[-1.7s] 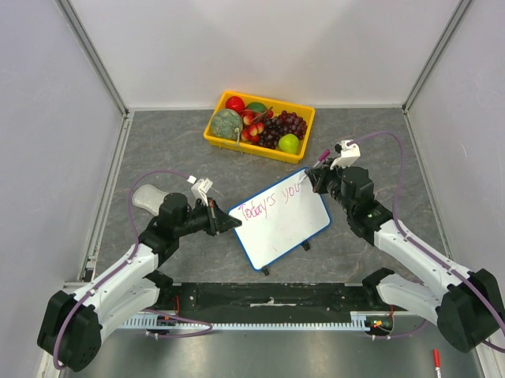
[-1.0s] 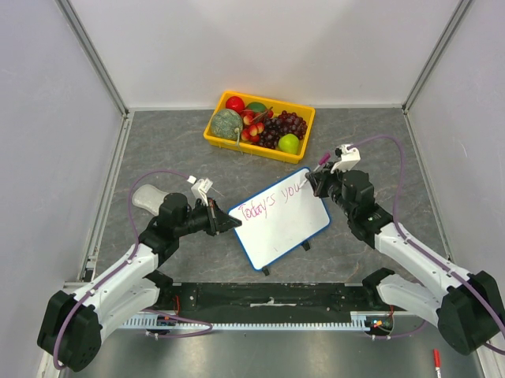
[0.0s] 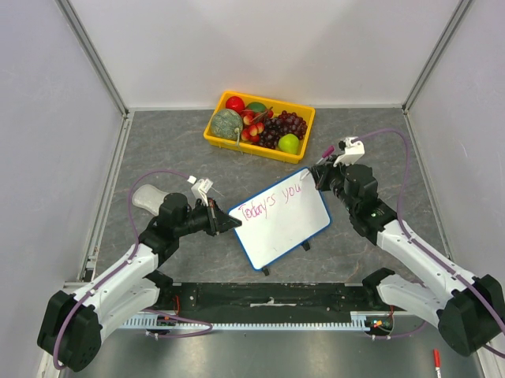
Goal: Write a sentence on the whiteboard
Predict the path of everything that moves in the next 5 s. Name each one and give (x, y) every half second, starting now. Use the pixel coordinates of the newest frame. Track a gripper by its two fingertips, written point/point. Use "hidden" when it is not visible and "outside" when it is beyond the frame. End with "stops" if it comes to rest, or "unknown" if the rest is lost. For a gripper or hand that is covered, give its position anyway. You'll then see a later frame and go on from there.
white marker with magenta cap: (317, 163) (318, 166) (318, 169) (318, 168) (319, 164) (321, 163) (325, 160) (316, 167) (303, 182) (290, 198) (280, 207)
robot's right gripper: (312, 166)/(312, 166) (312, 167)/(312, 167) (313, 174)/(313, 174) (312, 170)/(312, 170) (315, 164)/(315, 164) (317, 166)/(317, 166) (319, 162)/(319, 162) (309, 171)/(309, 171) (297, 185)/(297, 185) (284, 201)/(284, 201) (271, 212)/(271, 212)

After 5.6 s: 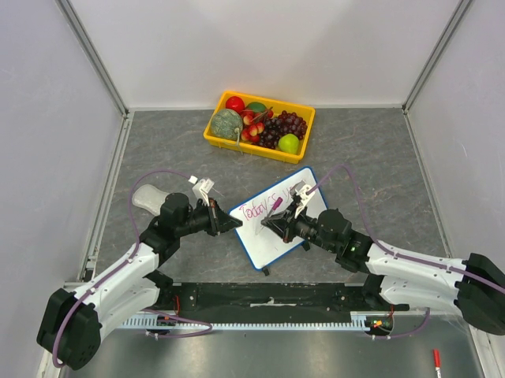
white marker with magenta cap: (269, 216) (269, 216) (268, 217) (270, 218) (270, 210) (271, 208) (271, 210) (274, 212) (276, 214) (277, 209) (275, 209)
robot's right gripper: (263, 219)/(263, 219) (266, 217)/(266, 217) (264, 220)/(264, 220) (265, 221)/(265, 221) (267, 215)/(267, 215) (264, 208)/(264, 208) (267, 213)/(267, 213) (270, 218)/(270, 218) (271, 219)/(271, 219) (273, 211)/(273, 211) (271, 211)/(271, 211)

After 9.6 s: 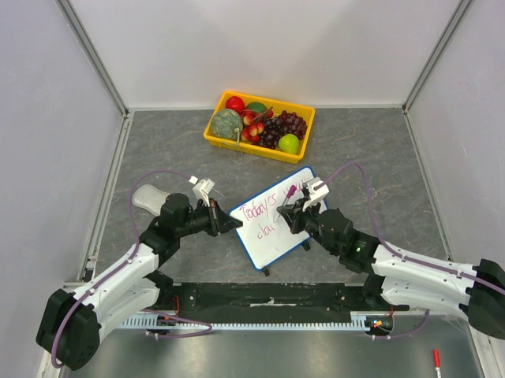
white marker with magenta cap: (284, 204) (282, 205) (282, 209) (281, 214) (285, 211) (290, 206) (292, 211) (300, 224) (308, 242) (316, 252) (320, 250)
robot's left gripper: (240, 223)/(240, 223) (240, 223)/(240, 223) (240, 223)/(240, 223) (240, 223)/(240, 223) (240, 223)/(240, 223) (240, 223)/(240, 223) (239, 224)/(239, 224) (224, 225)/(235, 227) (215, 222)/(229, 224) (213, 209)/(229, 211) (214, 209)/(229, 212)
robot's right gripper: (280, 207)/(280, 207) (279, 208)/(279, 208) (278, 213)/(278, 213) (276, 218)/(276, 218) (275, 218)/(275, 218) (282, 210)/(282, 210) (284, 214)/(284, 214) (293, 228)/(293, 228) (303, 250)/(303, 250) (311, 255)/(316, 256) (313, 241)/(335, 244)

